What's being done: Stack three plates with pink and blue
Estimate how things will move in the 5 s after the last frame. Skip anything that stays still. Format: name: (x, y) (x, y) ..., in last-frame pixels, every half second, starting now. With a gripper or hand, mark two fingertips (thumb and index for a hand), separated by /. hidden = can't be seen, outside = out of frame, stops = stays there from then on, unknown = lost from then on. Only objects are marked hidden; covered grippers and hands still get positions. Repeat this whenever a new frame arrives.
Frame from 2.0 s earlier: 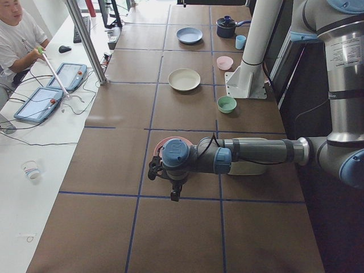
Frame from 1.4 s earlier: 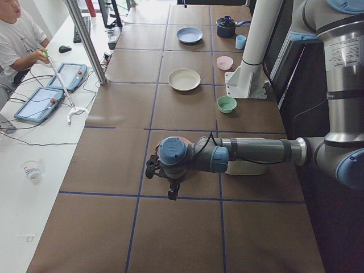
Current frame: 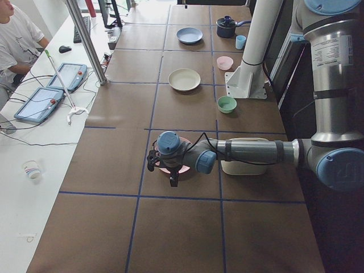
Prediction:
pink plate: (173, 155) (173, 155) (173, 155) (176, 136) (179, 111) (183, 86) (184, 77) stops
hand on the left: (30, 67)/(32, 71) (30, 67)/(32, 70) (30, 67)/(32, 70) (30, 67)/(32, 70) (30, 67)/(32, 70) (30, 67)/(32, 70) (31, 65)/(33, 68) (32, 63)/(35, 66) (25, 65)/(28, 69) (17, 52)/(20, 56) (11, 41)/(15, 45)
robot's left gripper: (175, 182)/(176, 165) (172, 182)/(173, 166) (174, 182)/(176, 167) (175, 179)/(176, 168) (171, 160)/(172, 160) (176, 106)/(176, 106) (187, 88)/(187, 87) (188, 88)/(188, 86) (184, 90)/(183, 79) (180, 96)/(180, 83) (180, 97)/(180, 83)
robot's right gripper: (187, 13)/(185, 10) (187, 13)/(185, 10) (187, 13)/(185, 10) (187, 13)/(185, 10) (187, 14)/(185, 10) (187, 14)/(186, 11) (187, 14)/(186, 11) (187, 14)/(186, 11) (185, 22)/(183, 19) (185, 33)/(184, 30) (189, 34)/(189, 31)

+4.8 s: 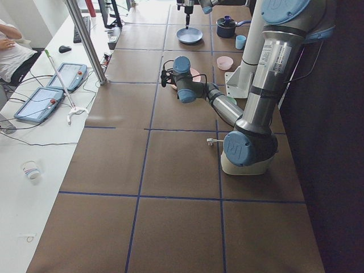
blue plate: (189, 35) (189, 35) (188, 41) (186, 48) (185, 54) (186, 63) (188, 72) (186, 73) (185, 74) (185, 76) (184, 77)
robot's left gripper: (180, 97)/(180, 83) (180, 97)/(180, 83) (180, 96)/(180, 82) (181, 96)/(181, 81) (181, 96)/(181, 82) (181, 96)/(181, 82) (181, 97)/(181, 82) (181, 97)/(181, 82) (181, 97)/(181, 83) (179, 105)/(180, 91) (169, 143)/(174, 129)
robot's right gripper: (188, 33)/(188, 31) (189, 34)/(189, 32) (189, 34)/(189, 34) (184, 37)/(184, 37) (186, 53)/(186, 53) (190, 66)/(190, 66) (190, 67)/(190, 67) (189, 67)/(189, 67) (188, 68)/(189, 67) (182, 59)/(186, 57) (179, 40)/(180, 36)

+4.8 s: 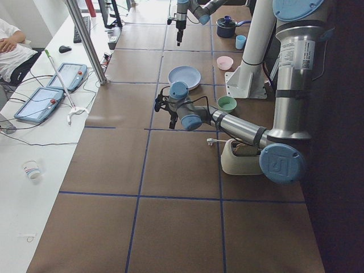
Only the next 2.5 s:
robot's left gripper: (173, 127)/(177, 113) (163, 166)/(172, 151) (166, 190)/(175, 173) (175, 193)/(181, 174) (176, 194)/(182, 174) (175, 192)/(179, 172)
robot's right gripper: (179, 48)/(181, 45) (180, 26)/(179, 22) (184, 11)/(181, 7) (186, 10)/(184, 6) stops

